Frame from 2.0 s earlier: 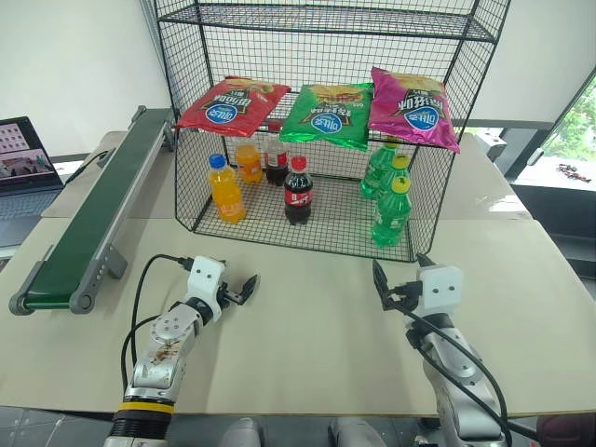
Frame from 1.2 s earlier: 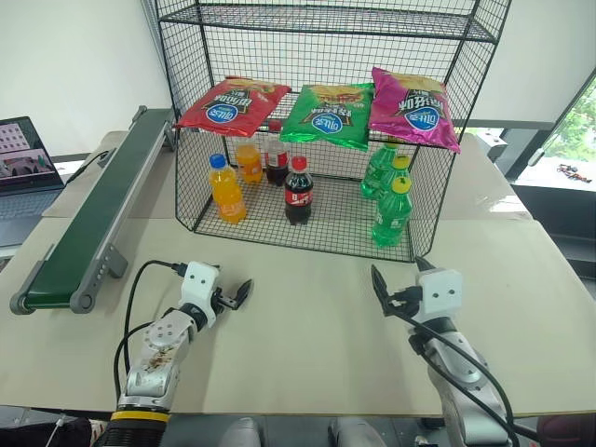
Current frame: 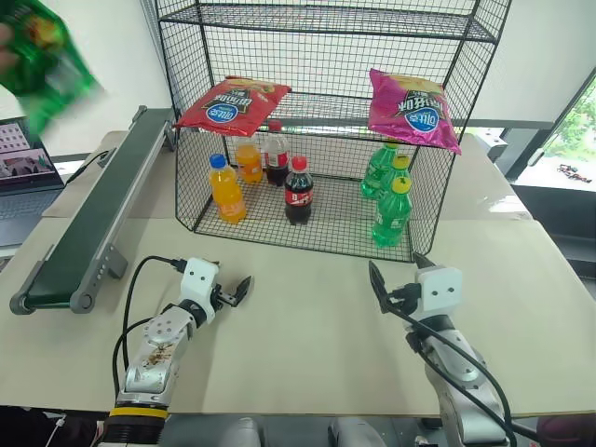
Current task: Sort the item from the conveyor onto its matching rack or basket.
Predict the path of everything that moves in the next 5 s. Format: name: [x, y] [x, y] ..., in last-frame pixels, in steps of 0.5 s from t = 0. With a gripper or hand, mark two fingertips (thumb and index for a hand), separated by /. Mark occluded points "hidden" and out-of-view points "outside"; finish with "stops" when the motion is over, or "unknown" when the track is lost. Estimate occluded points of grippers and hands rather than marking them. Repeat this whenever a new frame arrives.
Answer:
green chip bag: [39, 61] [148, 120] [129, 145] [119, 166] [105, 190] [86, 222] [62, 261] [47, 291] [70, 233] [241, 96] [343, 67]
left gripper: [219, 262]/[251, 276] [216, 264]/[249, 278] [190, 269]/[224, 279] [86, 301]/[106, 324] [10, 315]/[28, 344] [9, 293]/[30, 321] [17, 293]/[36, 320] [25, 312]/[29, 319] [51, 202]/[57, 210] [245, 64]/[250, 74] [328, 29]/[333, 35]
right gripper: [370, 260]/[413, 251] [367, 261]/[411, 252] [357, 258]/[397, 243] [303, 277]/[320, 238] [264, 280]/[265, 223] [263, 277]/[264, 219] [262, 276]/[265, 218] [264, 273]/[267, 216] [277, 232]/[294, 184] [339, 177]/[389, 152] [366, 175]/[425, 156]
human hand: [11, 34]/[18, 59] [139, 124]/[139, 135] [33, 142]/[38, 157] outside outside outside outside outside outside outside outside

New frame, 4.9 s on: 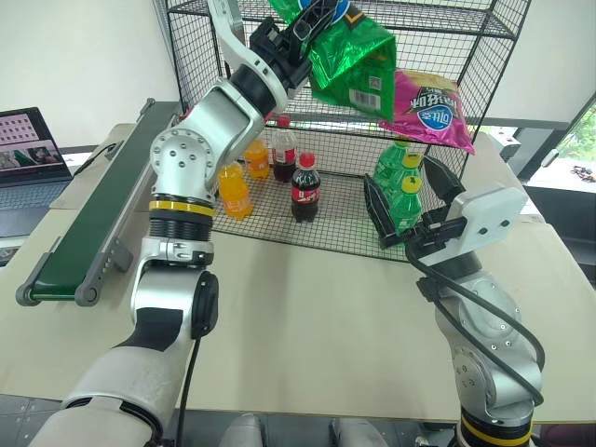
green chip bag: [343, 51] [345, 132] [351, 120] [357, 109] [351, 102] [344, 95] [339, 102] [340, 111] [343, 115] stops
left gripper: [331, 0]/[335, 7] [319, 144]/[322, 150] [329, 123]/[332, 129] [338, 101]/[341, 108] [334, 87]/[346, 92] [330, 71]/[356, 73] [321, 87]/[354, 90] [320, 112]/[350, 117] [322, 131]/[360, 129] [306, 146]/[345, 145] [273, 144]/[310, 148]
right gripper: [366, 176]/[425, 156] [367, 170]/[428, 153] [365, 170]/[426, 153] [364, 170]/[424, 153] [362, 168]/[422, 152] [359, 166]/[418, 150] [359, 166]/[418, 150] [356, 167]/[414, 151] [348, 171]/[403, 154] [341, 180]/[394, 162] [337, 196]/[386, 177]

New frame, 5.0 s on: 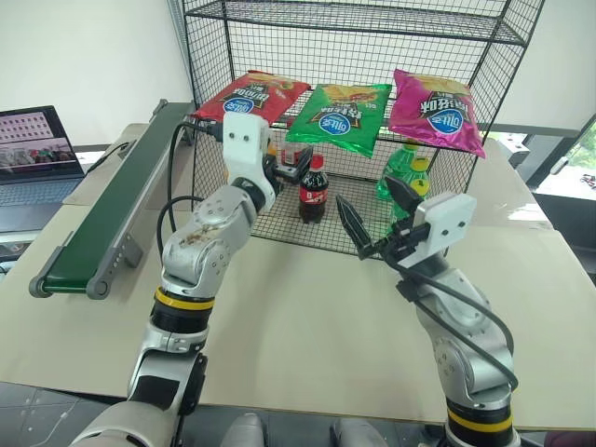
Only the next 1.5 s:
left gripper: [273, 144]/[310, 148] [251, 198]/[286, 217] [213, 258]/[246, 272] [206, 260]/[239, 274]
right gripper: [337, 196]/[386, 177] [343, 242]/[386, 223] [358, 272]/[398, 256] [368, 282]/[407, 270]

